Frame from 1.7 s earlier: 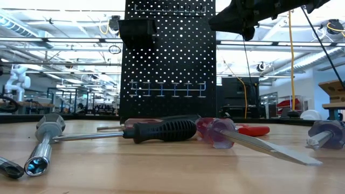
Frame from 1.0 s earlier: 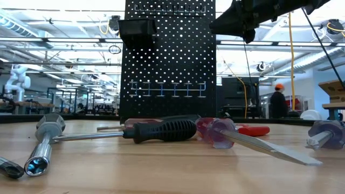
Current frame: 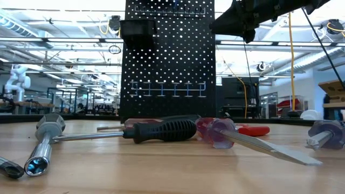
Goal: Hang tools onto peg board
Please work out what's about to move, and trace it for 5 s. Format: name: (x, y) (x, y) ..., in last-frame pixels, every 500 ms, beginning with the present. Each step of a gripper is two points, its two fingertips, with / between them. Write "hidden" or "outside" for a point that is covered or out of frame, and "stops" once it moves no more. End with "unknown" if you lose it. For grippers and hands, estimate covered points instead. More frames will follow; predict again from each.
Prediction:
robot's left gripper: outside outside outside outside outside (129, 24)/(127, 19) (130, 22)/(126, 17) (116, 22)/(114, 17) (120, 27)/(119, 25) (100, 11)/(96, 6) (107, 27)/(105, 23)
robot's right gripper: (209, 28)/(211, 32) (209, 28)/(211, 32) (209, 28)/(211, 32) (210, 18)/(210, 25) (231, 26)/(230, 36) (234, 35)/(235, 48) (186, 19)/(188, 30) (186, 36)/(187, 45) (184, 74)/(186, 79) (175, 73)/(176, 77) (177, 92)/(173, 91)

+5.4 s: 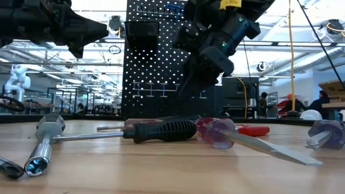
smooth black-handled screwdriver: (154, 122) (154, 122) (155, 122) (156, 114) (155, 63) (157, 60) (158, 57) (161, 59) (163, 60) (162, 59) (148, 24)
robot's left gripper: (108, 31)/(106, 27) (107, 36)/(105, 31) (106, 34)/(103, 29) (115, 19)/(111, 10) outside (148, 28)/(144, 30) (152, 53)/(149, 59) (148, 67)/(145, 71) (147, 68)/(147, 69) (146, 67)/(146, 68) (132, 38)/(131, 38)
robot's right gripper: (178, 101)/(175, 99) (182, 122)/(179, 117) (184, 132)/(182, 129) (193, 119)/(192, 118) (196, 63)/(194, 69) (195, 58)/(194, 63) (198, 60)/(197, 65) (198, 62)/(197, 66) (198, 62)/(197, 66) (213, 47)/(209, 60) (233, 22)/(233, 38)

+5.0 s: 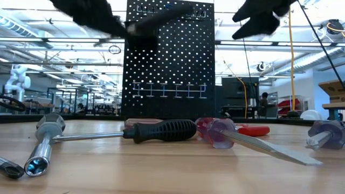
smooth black-handled screwdriver: (148, 24) (139, 15) (131, 6) (130, 5) (137, 6) (141, 6) (146, 9) (164, 12) (185, 10) (193, 6) (191, 6)
robot's left gripper: (132, 38)/(131, 38) outside outside outside outside outside (155, 5)/outside (145, 25)/(146, 15) (132, 28)/(132, 20) stops
robot's right gripper: (233, 22)/(233, 38) outside/(201, 4) outside outside outside outside outside outside outside outside outside

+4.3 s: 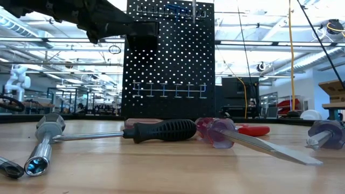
smooth black-handled screwdriver: (194, 6) (192, 6) (189, 6) (188, 7) (189, 9) stops
robot's left gripper: (131, 29)/(132, 21) (131, 30)/(132, 21) (131, 31)/(132, 22) (131, 31)/(132, 23) (131, 32)/(132, 24) (131, 32)/(132, 24) (131, 32)/(132, 24) (131, 32)/(132, 24) (131, 31)/(132, 22) (131, 23)/(125, 11) (99, 41)/(80, 22)
robot's right gripper: outside outside outside outside outside (184, 2)/(188, 4) (180, 2)/(191, 6) (182, 2)/(194, 5) outside outside/(202, 0) (209, 22)/(210, 39)

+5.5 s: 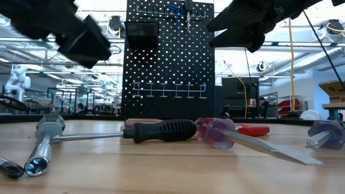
robot's left gripper: (107, 57)/(81, 34) (119, 86)/(113, 71) (120, 125)/(113, 118) (124, 134)/(119, 129) (106, 132)/(89, 125) outside outside outside outside (59, 22)/(55, 20) (86, 44)/(84, 41)
robot's right gripper: (208, 30)/(209, 45) (209, 25)/(210, 42) (221, 29)/(220, 48) (222, 31)/(221, 49) (222, 32)/(221, 49) (219, 50)/(219, 63) (211, 51)/(214, 65) (210, 49)/(213, 63) (207, 42)/(210, 59) outside/(198, 12) outside/(183, 36)

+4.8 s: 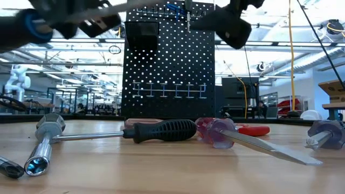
blue and black screwdriver: (54, 23) (62, 31) (70, 39) (78, 47) (92, 58) hidden hidden hidden hidden hidden hidden
grey-handled nut driver: (46, 143) (46, 143) (46, 143) (46, 143) (51, 141) stops
robot's left gripper: (67, 35)/(63, 32) (91, 50)/(87, 47) (94, 57)/(91, 54) (99, 61)/(91, 55) (109, 31)/(99, 20) outside outside outside outside outside outside
robot's right gripper: outside/(192, 27) (148, 8)/(152, 51) (130, 38)/(139, 73) (139, 64)/(140, 66) (173, 87)/(173, 88) (195, 8)/(195, 8) outside outside outside outside outside

